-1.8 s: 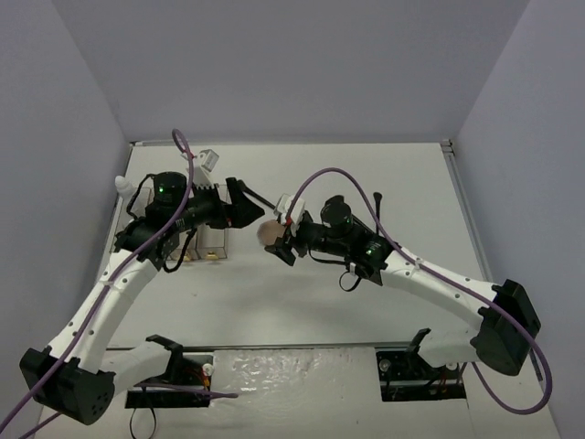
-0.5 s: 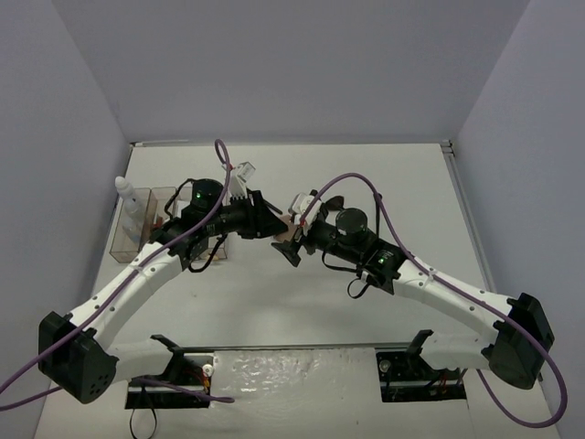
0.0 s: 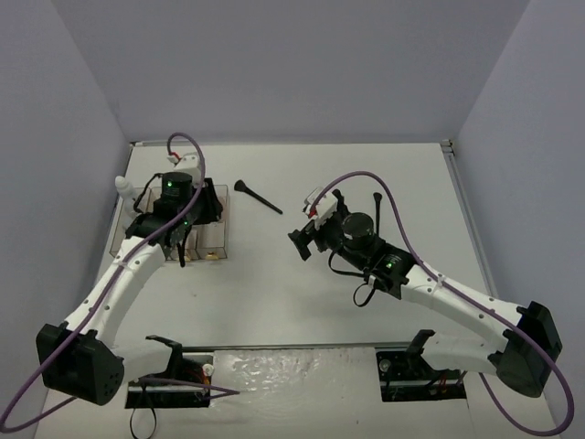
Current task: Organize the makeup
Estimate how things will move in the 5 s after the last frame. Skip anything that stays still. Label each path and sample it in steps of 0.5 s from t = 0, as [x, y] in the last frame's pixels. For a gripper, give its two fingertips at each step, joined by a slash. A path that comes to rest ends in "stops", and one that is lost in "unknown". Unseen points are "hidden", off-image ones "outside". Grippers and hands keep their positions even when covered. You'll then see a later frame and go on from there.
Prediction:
black powder brush: [257, 197] [257, 197] [257, 197] [257, 197] [257, 197] [257, 197] hidden hidden hidden [218, 219] [218, 219]
robot's left gripper: [214, 208]/[221, 207] [179, 206]/[186, 205] [175, 199]/[193, 197] [179, 188]/[204, 183] [243, 197]/[271, 190] [253, 205]/[273, 199] [256, 208]/[258, 207] [245, 214]/[248, 214] [211, 217]/[213, 217] [208, 221]/[222, 221] [190, 191]/[220, 189]
robot's right gripper: [289, 234]/[314, 209] [300, 229]/[328, 207] [307, 223]/[336, 204] [319, 221]/[349, 209] [329, 220]/[360, 211] [331, 224]/[362, 215] [330, 224]/[361, 216] [330, 223]/[360, 216] [331, 223]/[362, 215] [339, 222]/[370, 217] [377, 218]/[393, 222]

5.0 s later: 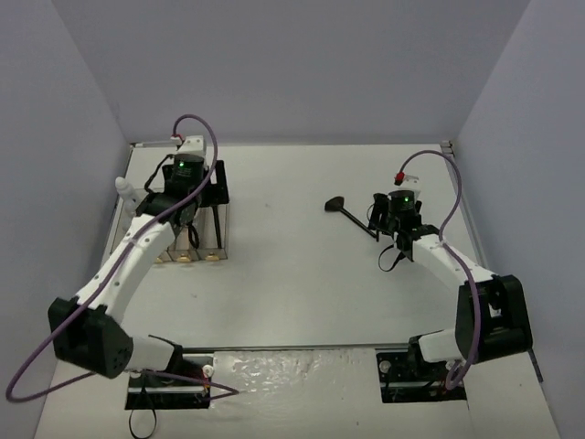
slim black makeup brush: [378, 217] [379, 217] [380, 217] [335, 202] [305, 204] [295, 209] [259, 206] [215, 215] [213, 224] [213, 224] hidden
black fan brush: [348, 216] [348, 216] [346, 214] [346, 214] [346, 214] [346, 214] [346, 214] [346, 214] [346, 214] [332, 219] [299, 229]
robot's left gripper: [192, 192]/[221, 190] [192, 224]/[221, 220] [211, 223]/[238, 220] [265, 215]/[290, 218] [285, 202]/[310, 206] [303, 201]/[305, 201] [262, 195]/[264, 195] [214, 206]/[220, 206] [200, 196]/[224, 194] [227, 228]/[251, 229] [260, 230]/[282, 230]
robot's right gripper: [375, 219]/[394, 223] [377, 222]/[383, 223] [378, 219]/[379, 220] [337, 201]/[337, 201] [303, 217]/[304, 216] [295, 221]/[295, 220] [296, 226]/[318, 217] [336, 221]/[363, 217] [342, 222]/[366, 220] [347, 225]/[348, 224] [301, 243]/[303, 242]

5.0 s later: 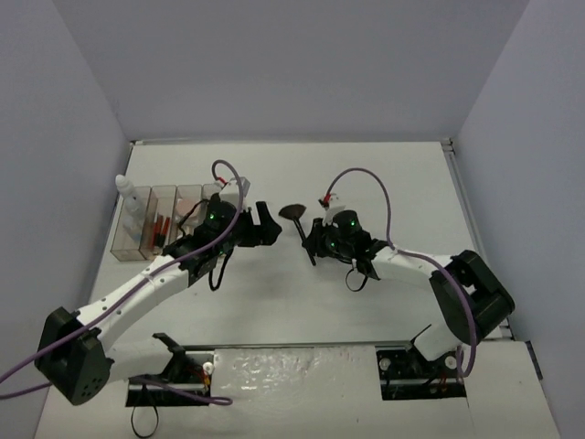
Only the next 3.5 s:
black fan brush: [300, 230] [284, 213] [272, 217] [238, 211] [218, 213] [207, 221] stops
robot's left gripper: [258, 229]/[280, 229] [274, 221]/[296, 222] [279, 212]/[283, 212] [259, 204]/[261, 203] [215, 202]/[217, 202] [199, 204]/[223, 204] [129, 206]/[169, 200] [128, 260]/[167, 254]
robot's right gripper: [304, 245]/[305, 244] [284, 230]/[285, 229] [272, 234]/[273, 233] [269, 241]/[291, 231] [315, 227]/[346, 218] [331, 226]/[364, 218] [350, 221]/[385, 217] [371, 214]/[408, 215]

